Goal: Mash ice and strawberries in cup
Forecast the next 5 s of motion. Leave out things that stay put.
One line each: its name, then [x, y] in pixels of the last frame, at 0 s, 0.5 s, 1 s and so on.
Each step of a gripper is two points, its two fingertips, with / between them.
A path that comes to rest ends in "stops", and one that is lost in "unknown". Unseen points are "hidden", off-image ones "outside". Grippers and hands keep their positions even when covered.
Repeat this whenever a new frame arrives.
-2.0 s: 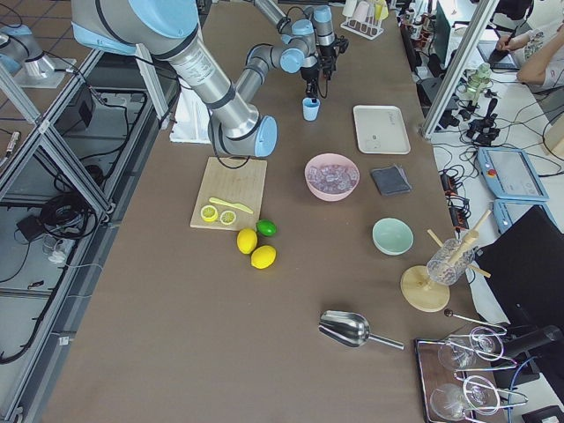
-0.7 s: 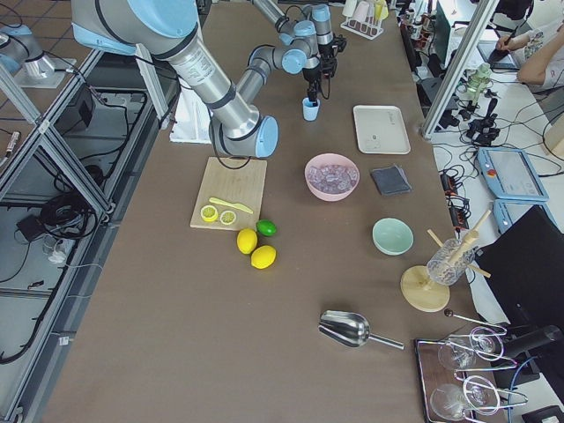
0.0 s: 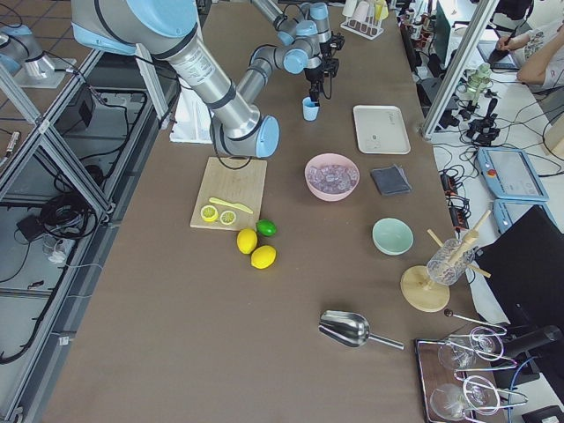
robot's left gripper: [328, 72]/[326, 76] [326, 73]/[325, 75] [325, 74]/[325, 74] [326, 70]/[324, 75] [323, 64]/[319, 73] [320, 68]/[316, 76] [319, 72]/[317, 77] [319, 73]/[317, 76] [321, 68]/[320, 71] [317, 72]/[316, 76] [313, 86]/[312, 89]
robot's right gripper: [321, 95]/[318, 106] [323, 96]/[319, 107] [323, 96]/[320, 107] [324, 98]/[320, 108] [323, 98]/[320, 108] [323, 98]/[319, 109] [323, 98]/[319, 109] [323, 97]/[319, 108] [328, 101]/[325, 114] [337, 138]/[337, 153] [324, 188]/[328, 208]

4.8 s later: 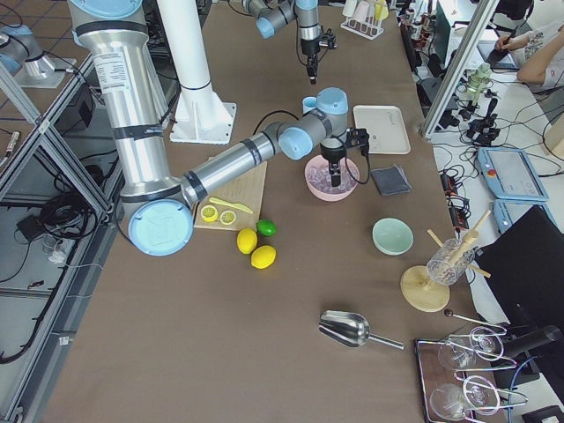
robot's left gripper: [314, 80]/[313, 84] [313, 90]/[311, 93] [313, 95]/[312, 98] [314, 98]/[313, 102] [318, 88]/[314, 97] [337, 52]/[334, 62] [335, 29]/[334, 39] [328, 33]/[327, 42] [326, 34]/[325, 43] [325, 36]/[324, 45] [324, 39]/[323, 47]
robot's right gripper: [333, 167]/[335, 185] [315, 200]/[319, 223] [308, 221]/[313, 245] [307, 223]/[312, 247] [308, 222]/[313, 247] [308, 220]/[313, 245] [306, 211]/[311, 240] [310, 201]/[317, 230] [309, 189]/[316, 218] [307, 192]/[314, 220] [302, 195]/[309, 224]

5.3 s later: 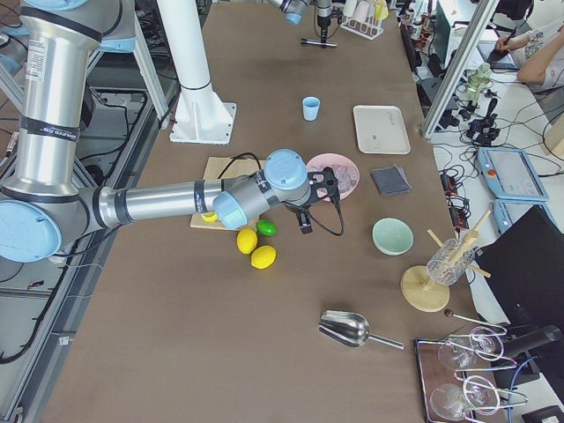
metal muddler with black tip: [318, 43] [321, 43] [338, 32] [347, 41] [350, 54] [336, 72] [331, 82] [326, 90] [330, 86] [334, 80] [333, 82]
robot's left gripper: [323, 44]/[323, 48] [324, 45]/[324, 48] [343, 32]/[343, 35] [360, 17]/[361, 20] [359, 48]/[358, 51] [344, 68]/[343, 71] [336, 80]/[334, 84] [335, 84]/[333, 87] [335, 87]/[333, 91] [341, 76]/[339, 80] [344, 79]/[342, 83]
robot's right gripper: [300, 197]/[307, 225] [299, 198]/[306, 226] [300, 195]/[307, 223] [301, 199]/[307, 227] [304, 206]/[307, 235] [307, 218]/[308, 247] [306, 235]/[302, 265] [307, 237]/[302, 267] [310, 235]/[305, 264] [312, 233]/[308, 262] [315, 233]/[311, 262]

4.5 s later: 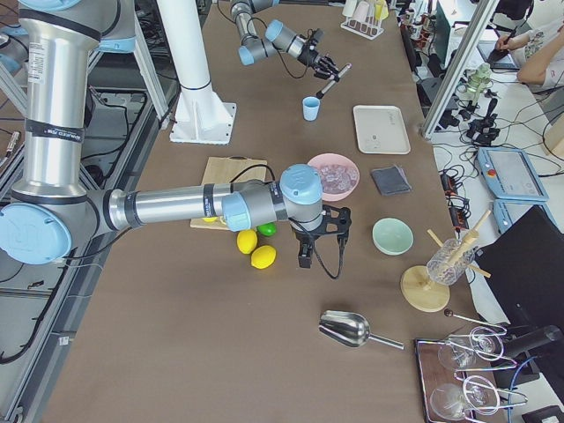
metal muddler with black tip: [334, 80] [333, 82] [332, 84] [328, 88] [322, 92] [328, 75] [334, 56] [341, 37] [326, 30] [318, 29] [317, 32]
robot's left gripper: [341, 77]/[339, 80] [344, 79]/[342, 83] [339, 83]/[338, 86] [339, 80]/[337, 84] [330, 89]/[328, 92] [327, 90]/[325, 94] [343, 60]/[341, 63] [350, 36]/[348, 39] [329, 28]/[327, 31] [321, 28]/[320, 31] [320, 29]/[320, 32]
robot's right gripper: [312, 233]/[308, 262] [315, 233]/[311, 262] [315, 234]/[311, 263] [316, 233]/[312, 262] [319, 235]/[316, 263] [321, 236]/[317, 264] [322, 234]/[319, 262] [332, 221]/[332, 250] [339, 195]/[343, 222] [336, 184]/[342, 210] [333, 182]/[338, 207]

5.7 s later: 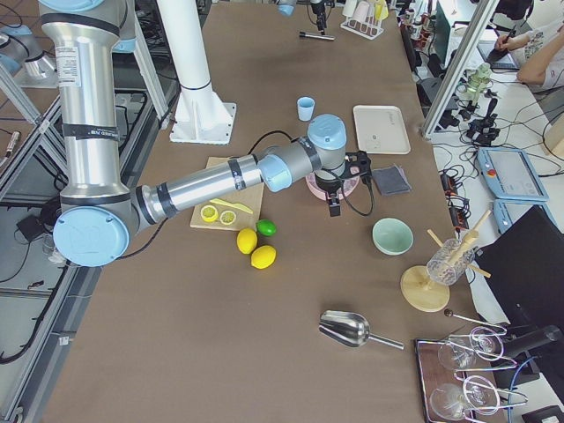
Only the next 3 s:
robot's left gripper: [324, 29]/[322, 35] [331, 19]/[329, 25] outside outside outside outside outside
robot's right gripper: [329, 187]/[334, 213] [328, 185]/[333, 211] [322, 188]/[325, 216] [314, 204]/[317, 231] [320, 202]/[321, 230] [320, 216]/[320, 248] [330, 216]/[332, 251]

